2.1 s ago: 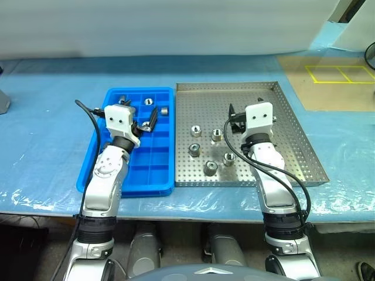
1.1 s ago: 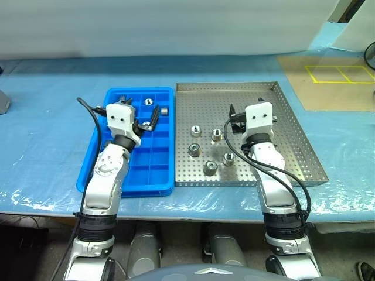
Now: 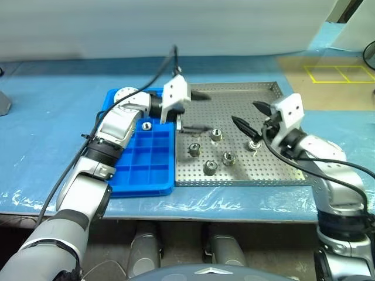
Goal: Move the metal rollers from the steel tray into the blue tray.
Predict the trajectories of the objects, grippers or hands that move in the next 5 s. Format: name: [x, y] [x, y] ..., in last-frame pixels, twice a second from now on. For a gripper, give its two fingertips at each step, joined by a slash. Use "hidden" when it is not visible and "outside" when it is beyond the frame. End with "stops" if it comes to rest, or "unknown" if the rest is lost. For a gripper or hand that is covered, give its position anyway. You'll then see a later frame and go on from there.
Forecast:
metal roller: [195, 150] [193, 150] [189, 150] [189, 150] [190, 149] [180, 135] [131, 136] [115, 145] [109, 150] [108, 158] [104, 160]
metal roller: [196, 131] [194, 132] hidden hidden hidden [182, 132] [192, 131] hidden [202, 132] [200, 132] [195, 131]
metal roller: [210, 168] [209, 167] [204, 167] [203, 167] [201, 167] [200, 168] [209, 168] [216, 170] [216, 169] [215, 169] [209, 168]
metal roller: [229, 159] [227, 158] [222, 157] [220, 156] [218, 156] [217, 157] [228, 158] [235, 160] [235, 160] [233, 160] [228, 158]
metal roller: [217, 135] [214, 135] [210, 134] [207, 134] [204, 134] [203, 134] [213, 134] hidden hidden hidden [216, 134]
metal roller: [254, 144] [253, 144] [247, 142] [244, 141] [241, 140] [237, 139] hidden hidden hidden hidden hidden
left gripper: [212, 98]/[213, 128] [203, 130]/[197, 155] [196, 142]/[187, 162] [196, 144]/[189, 160] [196, 145]/[191, 157] [186, 128]/[183, 143] [134, 128]/[138, 142] [115, 138]/[122, 149] [111, 140]/[120, 152] [129, 127]/[141, 148] [173, 98]/[181, 120]
right gripper: [231, 117]/[253, 102] [223, 156]/[241, 140] [222, 154]/[244, 141] [223, 148]/[245, 136] [225, 142]/[247, 130] [206, 144]/[225, 128] [176, 141]/[188, 119] [167, 144]/[175, 120] [174, 144]/[183, 122] [182, 144]/[192, 123] [198, 140]/[212, 122]

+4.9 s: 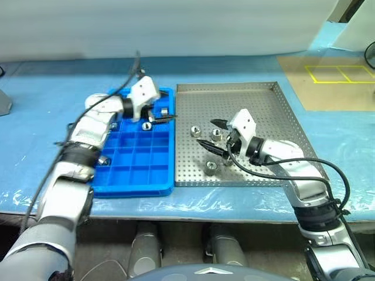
metal roller: [196, 131] [190, 131] [189, 131] [189, 132] [189, 133] [158, 125] [132, 134] [133, 137] [139, 138] [133, 140] [124, 143]
metal roller: [210, 168] [206, 167] [205, 166] [205, 166] [203, 167] [209, 168] [219, 170] [221, 171] [221, 171] [216, 170] [208, 168]
metal roller: [229, 159] [224, 157] [222, 156] [222, 156] [220, 156] [227, 158] [238, 162] [241, 163] [241, 163] [234, 161] [226, 158]
metal roller: [217, 135] [211, 134] [210, 133] [209, 133] [207, 133] [215, 134] hidden hidden hidden hidden hidden
left gripper: [168, 94]/[178, 117] [191, 117]/[194, 136] [193, 123]/[194, 139] [194, 126]/[194, 140] [194, 127]/[194, 139] [162, 118]/[166, 131] [132, 128]/[141, 137] [129, 127]/[141, 138] [131, 119]/[146, 134] [162, 133]/[170, 147] [189, 145]/[189, 164]
right gripper: [196, 140]/[210, 121] [204, 143]/[221, 126] [207, 142]/[226, 127] [208, 142]/[226, 127] [206, 141]/[224, 125] [186, 135]/[198, 114] [166, 141]/[173, 118] [165, 144]/[171, 120] [171, 145]/[179, 122] [186, 144]/[197, 123] [205, 143]/[219, 125]

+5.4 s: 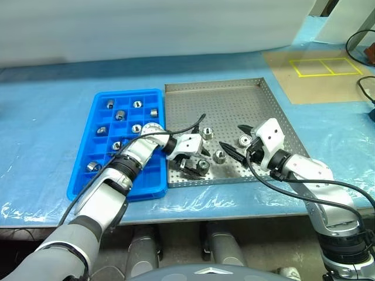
metal roller: [93, 167] [94, 167] [94, 167] hidden [115, 153] [118, 153] hidden hidden [94, 166] [91, 169] [89, 170]
metal roller: [117, 146] [118, 146] [117, 146] hidden [140, 137] [141, 137] hidden hidden [118, 146] [114, 147] [113, 148]
metal roller: [203, 167] [203, 160] [193, 150] [149, 141] [117, 159] [125, 163] [121, 171] [117, 178] hidden [105, 187] [104, 188]
metal roller: [220, 156] [220, 156] [221, 157] [229, 159] [240, 164] [240, 164] [234, 161] [228, 159] [222, 157] [217, 156] [216, 154]
metal roller: [207, 133] [207, 133] [209, 134] [215, 135] hidden hidden hidden [215, 135] [209, 134] [205, 133] [203, 133]
left gripper: [210, 156]/[204, 177] [211, 154]/[207, 171] [198, 144]/[200, 158] [153, 134]/[158, 146] [120, 152]/[129, 164] [129, 150]/[143, 163] [160, 132]/[171, 148] [191, 114]/[198, 133] [214, 135]/[216, 156] [222, 147]/[222, 168] [222, 149]/[224, 162]
right gripper: [219, 142]/[237, 126] [217, 139]/[235, 123] [209, 136]/[225, 119] [186, 137]/[198, 116] [163, 147]/[168, 124] [168, 147]/[173, 125] [187, 144]/[197, 124] [205, 141]/[220, 123] [219, 144]/[237, 128] [222, 148]/[240, 132] [222, 150]/[241, 134]

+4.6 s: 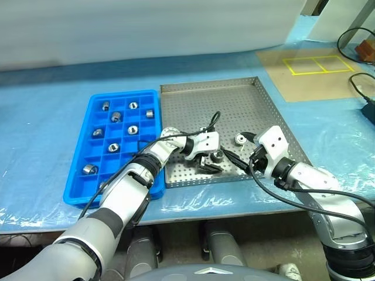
metal roller: [114, 148] [112, 149] [111, 150] hidden [137, 139] hidden hidden hidden hidden hidden hidden
metal roller: [105, 187] [104, 188] hidden hidden [125, 175] [123, 174] [124, 174] [122, 175] stops
metal roller: [217, 156] [216, 153] [205, 139] [165, 124] [144, 135] [146, 146] [147, 151] [147, 157] stops
metal roller: [204, 133] [203, 133] hidden [207, 135] hidden hidden hidden hidden hidden [224, 135] [222, 135]
left gripper: [223, 148]/[223, 170] [222, 149]/[224, 160] [212, 129]/[214, 143] [170, 116]/[176, 128] [147, 127]/[154, 139] [148, 138]/[156, 150] [148, 136]/[158, 152] [155, 129]/[165, 146] [167, 130]/[176, 146] [179, 130]/[188, 146] [182, 130]/[192, 146]
right gripper: [222, 149]/[240, 133] [222, 150]/[241, 134] [219, 148]/[237, 131] [190, 146]/[201, 125] [173, 148]/[180, 124] [178, 150]/[184, 127] [178, 149]/[186, 127] [182, 147]/[190, 125] [190, 141]/[201, 123] [199, 136]/[212, 121] [205, 136]/[219, 122]

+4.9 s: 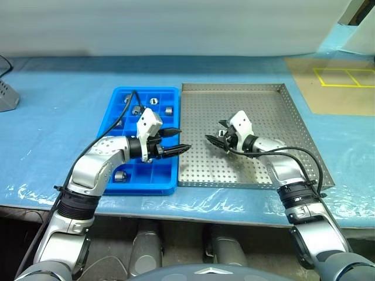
metal roller: hidden hidden hidden [109, 157] [112, 155] [112, 155] hidden hidden hidden [99, 164] [108, 157]
metal roller: [120, 176] [118, 177] [119, 177] [121, 176] [125, 174] [125, 174] [121, 176] [114, 180] [113, 181] [112, 181] [121, 176]
metal roller: [147, 157] [146, 158] [146, 158] [148, 157] [152, 156] [152, 156] [148, 157] [141, 159] [140, 160] [139, 160] [148, 157]
metal roller: [223, 135] [221, 135] [209, 130] [181, 118] [174, 128] [172, 137] [167, 138] [162, 139] [160, 139] [158, 139] [167, 137]
metal roller: hidden hidden hidden hidden [267, 149] [267, 149] [260, 147] [252, 144] [252, 142] [236, 131] [191, 134]
left gripper: [182, 131]/[192, 146] [183, 129]/[193, 145] [171, 127]/[182, 142] [139, 123]/[151, 137] [129, 124]/[144, 139] [135, 123]/[149, 136] [176, 121]/[187, 136] [184, 121]/[194, 136] [183, 123]/[193, 138] [174, 118]/[184, 133] [156, 118]/[168, 134]
right gripper: [205, 135]/[219, 121] [206, 138]/[221, 126] [197, 134]/[211, 124] [171, 124]/[181, 112] [165, 133]/[175, 122] [166, 135]/[175, 118] [226, 124]/[242, 112] [236, 138]/[253, 128] [239, 142]/[254, 135] [223, 133]/[236, 126] [180, 141]/[187, 128]

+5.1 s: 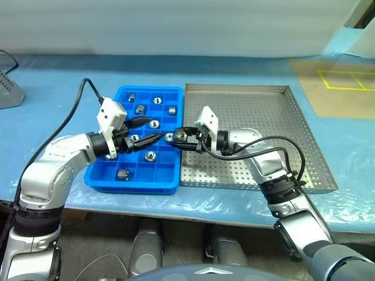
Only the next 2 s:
metal roller: [135, 139] [141, 137] [143, 136] [141, 137] hidden
metal roller: [123, 174] [128, 172] [131, 171] [124, 174] [118, 178]
metal roller: [150, 156] [156, 155] [158, 154] [151, 156] [144, 158]
metal roller: [169, 137] [176, 137] [178, 136] [171, 137] [164, 138]
metal roller: [181, 136] [176, 156] [172, 172] [165, 171] [158, 173]
left gripper: [152, 119]/[165, 134] [144, 131]/[157, 145] [146, 129]/[158, 143] [156, 116]/[168, 128] [166, 114]/[177, 125]
right gripper: [170, 143]/[176, 129] [169, 164]/[169, 148] [169, 167]/[171, 146] [192, 139]/[204, 123] [214, 133]/[230, 122]

